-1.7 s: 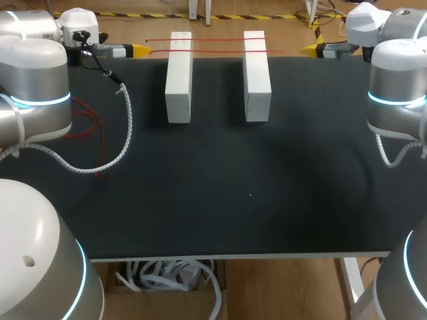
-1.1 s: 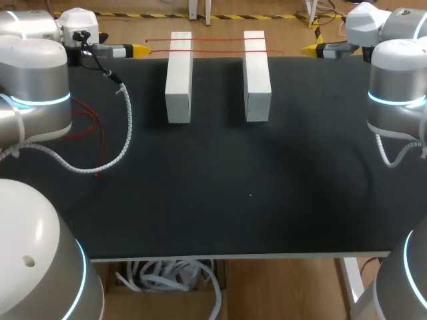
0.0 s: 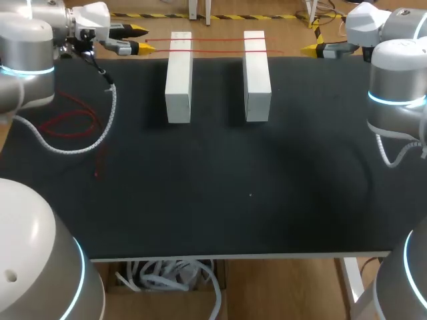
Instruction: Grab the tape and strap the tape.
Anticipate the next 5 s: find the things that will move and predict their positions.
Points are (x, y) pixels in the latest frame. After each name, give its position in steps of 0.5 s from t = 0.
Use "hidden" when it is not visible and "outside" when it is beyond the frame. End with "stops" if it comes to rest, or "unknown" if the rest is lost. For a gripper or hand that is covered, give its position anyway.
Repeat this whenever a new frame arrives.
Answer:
red zip tie: (216, 51) (216, 51) (216, 51) (216, 51) (216, 51) (216, 52) (217, 53) (218, 52) (222, 46) (225, 35) (226, 18)
robot's left gripper: (147, 39) (149, 40) (146, 45) (146, 50) (149, 51) (150, 52) (150, 53) (152, 44) (154, 27) (160, 9) outside

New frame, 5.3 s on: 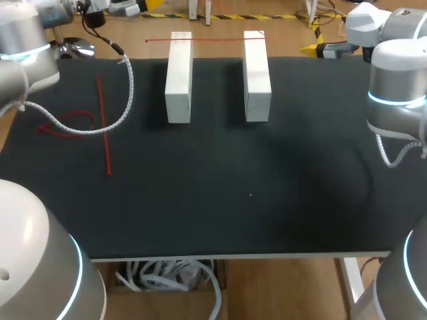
red zip tie: (228, 9) (242, 2) hidden (263, 2) stops
robot's right gripper: (324, 34) (324, 34) (324, 34) (324, 34) (324, 34) (324, 34) (324, 34) (322, 27) (316, 28) (314, 34) (306, 27)

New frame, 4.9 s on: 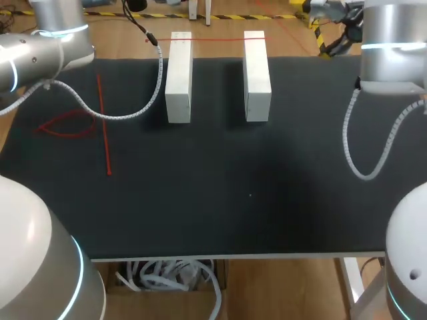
robot's right gripper: (306, 30) (315, 30) (320, 31) (314, 32) (309, 43) (306, 36) (306, 33) (308, 35) (310, 37) (314, 37) (314, 37)

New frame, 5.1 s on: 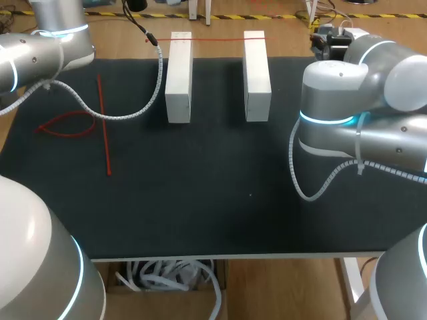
red zip tie: (263, 2) (263, 2) (262, 4) (261, 7) (261, 9) (260, 19) (260, 36) (261, 43) (261, 51) (262, 51) (264, 54)
robot's left gripper: outside outside outside outside outside outside outside outside outside outside (221, 1)

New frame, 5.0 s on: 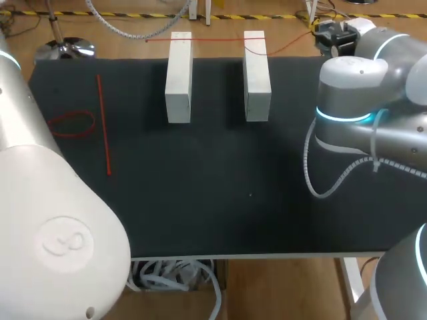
red zip tie: (264, 54) (265, 54) (267, 54) (268, 55) (270, 56) (274, 54) (277, 51) (280, 49) (283, 46) (284, 42) (285, 37)
robot's left gripper: (221, 1) (220, 0) outside outside stops
robot's right gripper: (315, 31) (315, 31) (315, 29) (315, 27) (317, 29) (318, 25) (321, 25) (321, 28) (329, 24) (335, 22) (336, 21)

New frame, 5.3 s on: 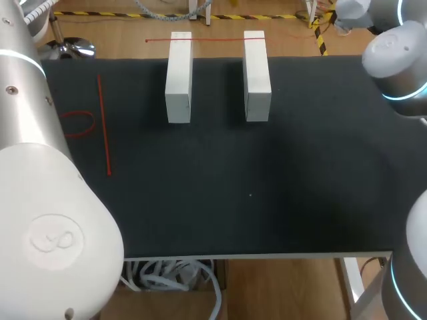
red zip tie: (286, 35) (281, 36) (280, 36) (276, 39) (272, 44) (270, 46) (269, 44) (268, 43) (265, 42) (260, 41) (257, 40)
robot's right gripper: (329, 14) (312, 8) (315, 1) (312, 9) (304, 11) (297, 10) (297, 10) (293, 2) (285, 3) (273, 2) (268, 3)

